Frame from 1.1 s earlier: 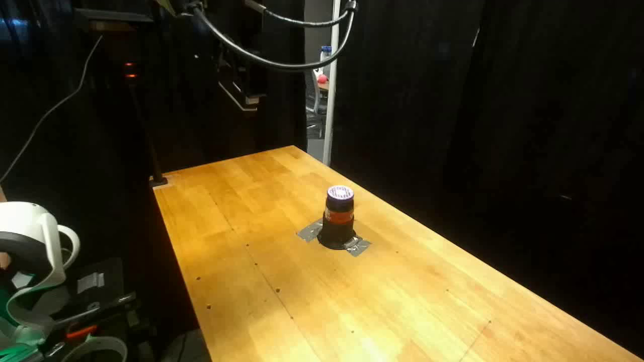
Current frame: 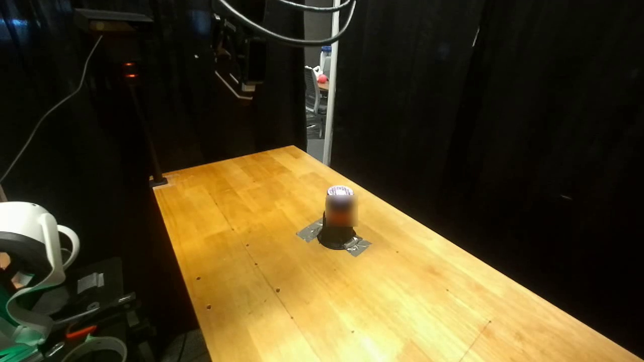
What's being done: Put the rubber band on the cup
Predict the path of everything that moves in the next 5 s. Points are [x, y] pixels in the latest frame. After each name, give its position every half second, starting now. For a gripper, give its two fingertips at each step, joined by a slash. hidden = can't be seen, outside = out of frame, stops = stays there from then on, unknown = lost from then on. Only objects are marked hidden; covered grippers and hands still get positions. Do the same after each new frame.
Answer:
thin beige rubber band: [233, 86] [277, 109] [330, 138] [353, 160] [358, 180] [355, 192] [348, 193] [344, 194] [342, 195] [339, 198] [335, 202]
gripper: [246, 104]/[226, 83] [288, 124]/[270, 108] [344, 151]/[322, 138] [368, 175]/[345, 159] [369, 194]/[345, 177] [368, 206]/[344, 188] [360, 206]/[337, 188] [355, 207]/[333, 188] [353, 211]/[331, 191] [348, 212]/[327, 191] [336, 218]/[317, 195]

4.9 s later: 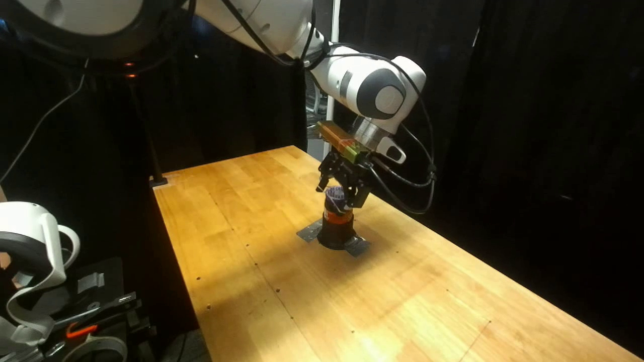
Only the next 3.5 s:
gripper: [339, 216]/[320, 193] [326, 223]/[314, 207] [312, 227]/[310, 225] [324, 221]/[322, 219] [315, 203]/[314, 201] [315, 208]/[313, 206] [316, 206]/[313, 204] [317, 200]/[314, 199]

